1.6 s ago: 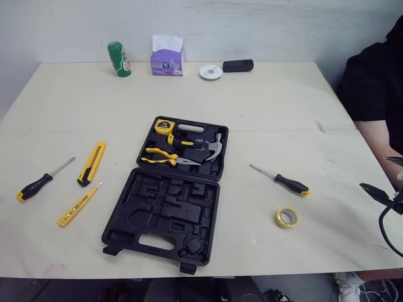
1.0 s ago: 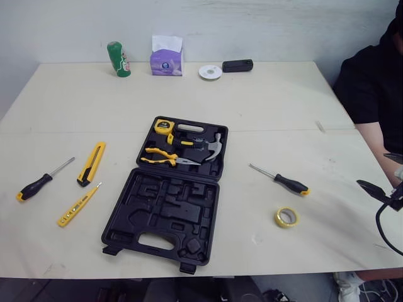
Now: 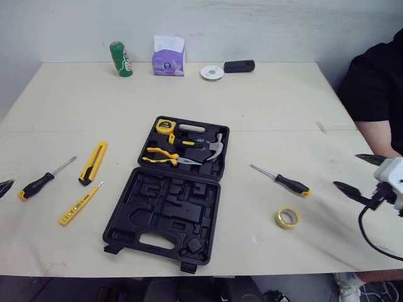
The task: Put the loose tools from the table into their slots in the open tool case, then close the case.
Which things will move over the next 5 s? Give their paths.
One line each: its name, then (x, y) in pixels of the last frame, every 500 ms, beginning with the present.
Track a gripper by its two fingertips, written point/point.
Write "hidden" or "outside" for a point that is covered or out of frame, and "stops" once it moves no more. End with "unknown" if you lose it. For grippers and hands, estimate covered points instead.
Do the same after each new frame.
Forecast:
black plastic tool case: (171, 193) (172, 192) (174, 191) (174, 191) (180, 192) (192, 195) (197, 197) (197, 198) (195, 198) (192, 199) (192, 199)
black and yellow flathead screwdriver: (46, 179) (47, 178) (48, 176) (48, 176) (52, 174) (54, 173) (53, 172) (52, 173) (49, 176) (44, 181) (44, 181)
yellow voltage tester pen: (79, 205) (80, 204) (81, 202) (81, 202) (85, 199) hidden hidden (86, 199) (82, 202) (77, 206) (77, 206)
left gripper: (13, 180)/(14, 182) (67, 170)/(67, 172) (121, 159)/(121, 162) (142, 159)/(142, 162) (147, 163)/(147, 166) (155, 172)/(155, 175) (155, 177)/(155, 179) (124, 177)/(128, 183) (26, 164)/(50, 184) outside outside
right gripper: (355, 155)/(333, 182) (302, 166)/(290, 183) (249, 178)/(247, 183) (231, 181)/(231, 184) (229, 181)/(229, 184) (237, 180)/(237, 182) (241, 178)/(241, 181) (269, 174)/(265, 182) (362, 165)/(345, 192) (402, 173)/(391, 192) outside

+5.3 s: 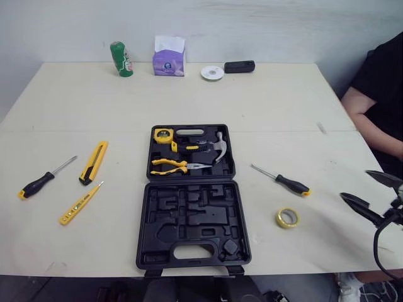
black and yellow flathead screwdriver: (46, 179) (47, 178) (47, 177) (48, 176) (51, 164) (53, 152) (65, 145) (112, 161) (160, 176) (196, 188) (190, 189)
black and yellow Phillips screwdriver: (284, 181) (285, 181) (285, 182) (286, 182) (288, 183) (290, 183) stops
yellow voltage tester pen: (79, 204) (80, 204) (81, 203) (81, 202) (84, 201) (86, 200) (88, 199) hidden hidden hidden hidden
left gripper: outside outside outside (37, 180)/(52, 193) (43, 167)/(56, 178) (49, 155)/(59, 163) (63, 147)/(70, 154) (109, 161)/(112, 168) (155, 175)/(155, 183) (191, 186)/(188, 195) (190, 187)/(185, 196)
right gripper: (365, 171)/(340, 193) (323, 161)/(302, 192) (280, 152)/(264, 190) (237, 143)/(226, 189) (241, 144)/(230, 190) (245, 146)/(234, 191) (249, 148)/(238, 193) (257, 155)/(246, 197) (265, 161)/(253, 201) (272, 167)/(260, 205) (276, 171)/(263, 209)

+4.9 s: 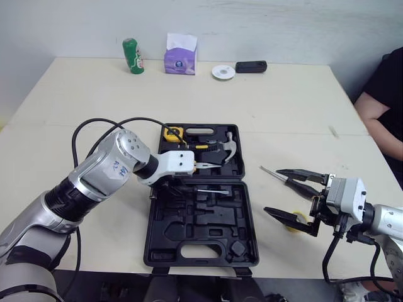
black and yellow Phillips screwdriver: (292, 184) (292, 184) (293, 184) (294, 185) (295, 186) (296, 187) (297, 188) (297, 188) (298, 188) (296, 190) (299, 191)
left gripper: (190, 187)/(186, 196) (187, 187)/(183, 196) (188, 186)/(184, 194) (189, 185)/(185, 192) (190, 184)/(186, 190) (191, 182)/(188, 189) (194, 168)/(193, 173) (198, 176)/(198, 179) (200, 181)/(199, 184) (202, 184)/(201, 187) (154, 157)/(160, 169)
right gripper: (276, 171)/(263, 208) (276, 171)/(263, 209) (275, 171)/(261, 209) (273, 170)/(259, 208) (272, 170)/(257, 208) (271, 169)/(256, 207) (273, 172)/(258, 208) (274, 172)/(259, 207) (274, 171)/(259, 205) (273, 171)/(258, 205) (325, 169)/(300, 200)

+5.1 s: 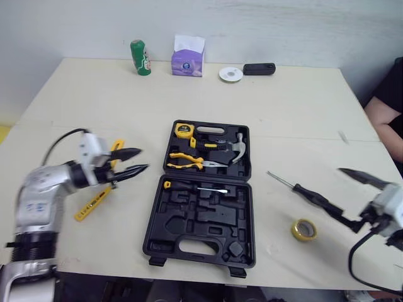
black and yellow Phillips screwdriver: (300, 191) (299, 189) (297, 188) (295, 188) (297, 188) (299, 188) (297, 181) (294, 172) (269, 176) (227, 189) (215, 195)
left gripper: (142, 150)/(149, 165) (48, 184)/(51, 190) (17, 178)/(34, 184) (50, 163)/(75, 177) (112, 176)/(123, 202) (175, 189)/(171, 226) (185, 185)/(181, 225) (182, 177)/(181, 217) (171, 179)/(171, 216) (154, 186)/(156, 220) (152, 190)/(153, 224)
right gripper: (338, 169)/(311, 198) outside outside outside outside (318, 184)/(305, 205) (315, 179)/(304, 197) (312, 173)/(303, 187) (281, 176)/(274, 187) (230, 187)/(227, 195) (215, 193)/(213, 199)

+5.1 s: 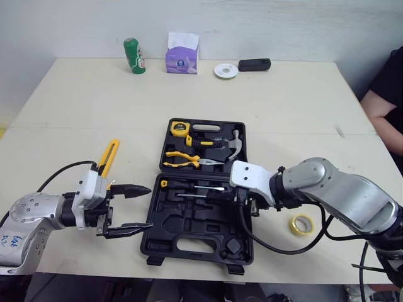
left gripper: (152, 191)/(153, 225) (152, 190)/(154, 223) (151, 190)/(154, 222) (149, 189)/(153, 222) (150, 185)/(154, 217) (155, 183)/(159, 215) (156, 182)/(162, 213) (144, 174)/(154, 204) (90, 165)/(110, 187) outside (43, 179)/(65, 194)
right gripper: (214, 194)/(212, 200) (212, 195)/(210, 201) (220, 191)/(219, 205) (230, 187)/(231, 209) (205, 195)/(205, 198) (203, 195)/(203, 199) (200, 196)/(200, 199) (231, 192)/(227, 201) (319, 150)/(297, 180) outside (359, 140)/(326, 162)

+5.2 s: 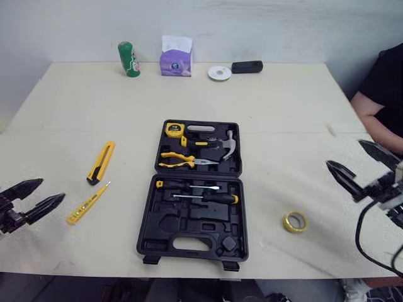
black plastic tool case: (196, 194) (196, 194) (198, 194) (199, 194) (198, 194) (198, 194) (198, 194) (199, 193) (201, 193) (203, 193) (205, 193)
black and yellow flathead screwdriver: (185, 186) (185, 186) (188, 185) (189, 185) (188, 185) (188, 185) (188, 185) (189, 185) (190, 184) stops
black and yellow Phillips screwdriver: (208, 198) (209, 198) (212, 198) (212, 197) (212, 197) (212, 197) (212, 197) (212, 197) (214, 197) stops
yellow voltage tester pen: (88, 204) (88, 204) (91, 201) (93, 200) (107, 187) (147, 176) (178, 194) (178, 202) (179, 201) (182, 202) (184, 202)
left gripper: (43, 179)/(65, 194) (61, 191)/(82, 208) (76, 200)/(94, 217) (82, 199)/(94, 211) (99, 189)/(104, 197) (137, 175)/(139, 186) (169, 189)/(167, 200) (168, 199)/(169, 207) (169, 198)/(169, 205) (179, 190)/(176, 202) (188, 179)/(181, 197)
right gripper: (359, 140)/(326, 162) (267, 136)/(251, 178) (235, 158)/(229, 207) (233, 163)/(228, 211) (243, 165)/(234, 210) (259, 168)/(248, 208) (263, 175)/(253, 215) (264, 182)/(253, 221) (262, 181)/(251, 220) stops

